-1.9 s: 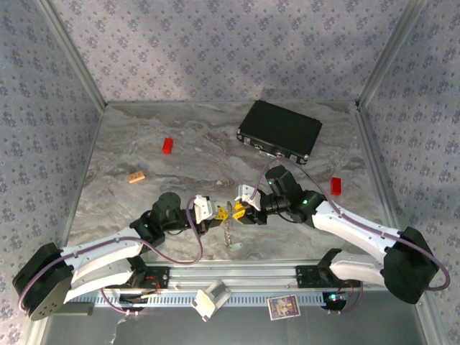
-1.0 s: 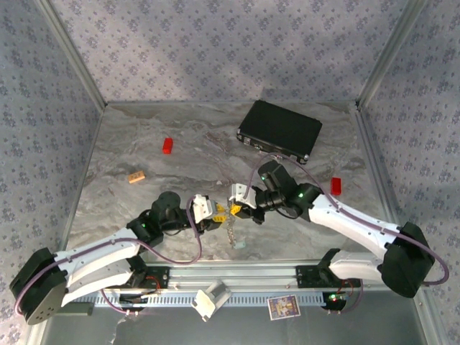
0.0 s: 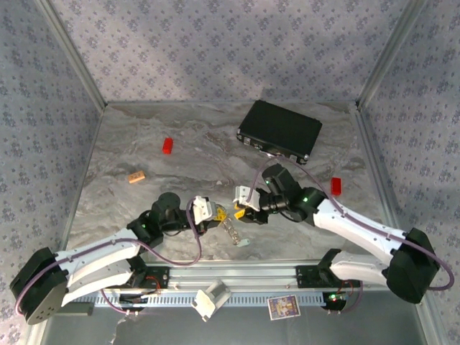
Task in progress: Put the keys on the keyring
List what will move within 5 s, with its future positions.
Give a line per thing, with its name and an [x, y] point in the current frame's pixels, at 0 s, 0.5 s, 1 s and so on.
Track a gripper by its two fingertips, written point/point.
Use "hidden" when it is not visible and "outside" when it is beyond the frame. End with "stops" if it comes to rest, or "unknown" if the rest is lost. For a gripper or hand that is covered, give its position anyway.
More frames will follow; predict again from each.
large flat metal keyring: [228, 223] [227, 220] [227, 217] [226, 218] [227, 219] [233, 215] [216, 211] [199, 210] [213, 207] [228, 205] [231, 206]
key with green tag: [241, 243] [242, 242] [240, 241] [240, 241] [241, 244] [245, 236] [234, 225] [211, 229] [207, 232] [211, 230] [211, 229]
key with green tag: [234, 215] [233, 216] [231, 212] [231, 208] [232, 208] [236, 207] [225, 207] [216, 204] [235, 204] [255, 204] [260, 203]
robot's left gripper: [226, 216]/[226, 216] [226, 213]/[226, 213] [226, 210]/[226, 211] [226, 210]/[226, 210] [225, 211]/[225, 211] [226, 202]/[230, 214] [189, 164]/[204, 175] [140, 153]/[159, 152] [148, 161]/[168, 160] [138, 170]/[163, 168] [127, 169]/[155, 166]
robot's right gripper: [235, 215]/[236, 209] [234, 221]/[234, 212] [230, 216]/[230, 210] [232, 209]/[232, 209] [235, 210]/[235, 210] [238, 205]/[238, 205] [227, 196]/[227, 196] [198, 199]/[198, 199] [240, 192]/[240, 192] [275, 202]/[274, 197] [285, 170]/[293, 163]

